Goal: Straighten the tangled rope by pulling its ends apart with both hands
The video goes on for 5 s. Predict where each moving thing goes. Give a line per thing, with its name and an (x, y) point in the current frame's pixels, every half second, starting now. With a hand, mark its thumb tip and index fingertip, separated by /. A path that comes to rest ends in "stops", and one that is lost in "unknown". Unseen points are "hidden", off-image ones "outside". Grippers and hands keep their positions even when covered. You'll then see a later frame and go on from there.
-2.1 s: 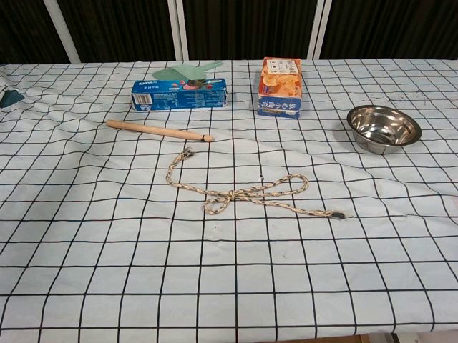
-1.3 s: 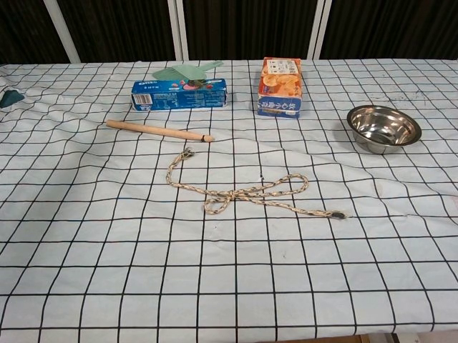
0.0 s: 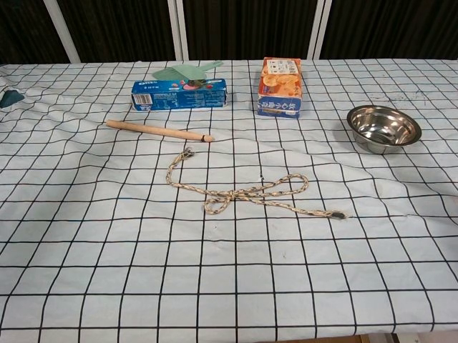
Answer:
beige braided rope: (249, 191) (249, 191) (249, 191) (249, 191) (249, 191) (249, 191) (250, 190) (255, 190) (259, 190) stops
left robot hand: outside (0, 75)/(30, 21) (0, 82)/(34, 27) (0, 86)/(37, 31) (10, 97)/(52, 38) (35, 110)/(80, 55) (70, 126)/(112, 88) (114, 155)/(154, 126) (139, 167)/(179, 142) (148, 172)/(179, 155) (160, 174)/(182, 161)
right robot hand: outside (384, 210)/(366, 181) (347, 218)/(339, 195) (331, 214)/(329, 202) (327, 216)/(328, 208) (325, 215)/(328, 209) (327, 212)/(331, 207) (333, 208)/(338, 203) (338, 205)/(343, 200) (340, 204)/(345, 199) (340, 202)/(345, 197)

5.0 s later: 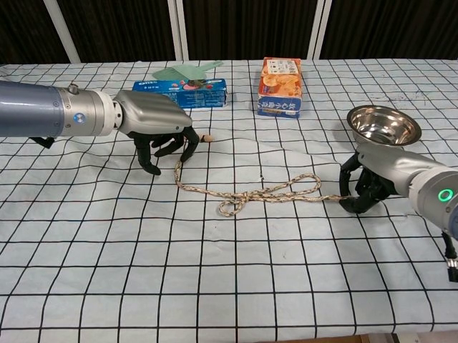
beige braided rope: (260, 189) (261, 190) (262, 190) (263, 190) (263, 190) (263, 190) (262, 190) (261, 189) (260, 188) (267, 170) (278, 141)
left robot hand: (160, 174)/(182, 161) (166, 170)/(181, 160) (174, 168)/(183, 161) (176, 169)/(182, 163) (177, 168)/(181, 163) (177, 167)/(181, 163) (177, 166)/(181, 162) (174, 163)/(179, 160) (174, 160)/(179, 158) (163, 145)/(168, 143) (144, 121)/(150, 119)
right robot hand: (340, 202)/(345, 197) (341, 202)/(346, 197) (342, 202)/(347, 197) (342, 202)/(347, 197) (342, 203)/(347, 198) (341, 204)/(346, 199) (341, 204)/(346, 199) (341, 204)/(346, 199) (340, 201)/(345, 196) (366, 183)/(371, 178) (411, 156)/(417, 151)

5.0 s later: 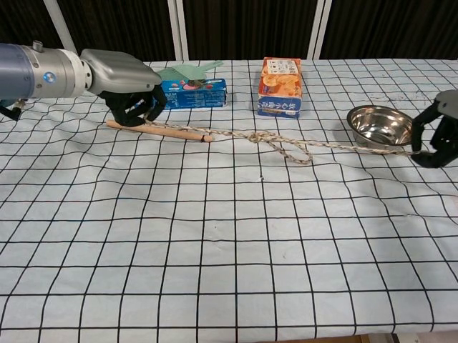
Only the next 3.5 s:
beige braided rope: (278, 141) (298, 128) (272, 152) (272, 168) (272, 180) stops
left robot hand: (144, 121)/(150, 119) (94, 111)/(99, 109) (48, 124)/(54, 121) (49, 148)/(55, 145) (57, 167)/(64, 163) (57, 161)/(90, 137) (29, 103)/(70, 60) outside

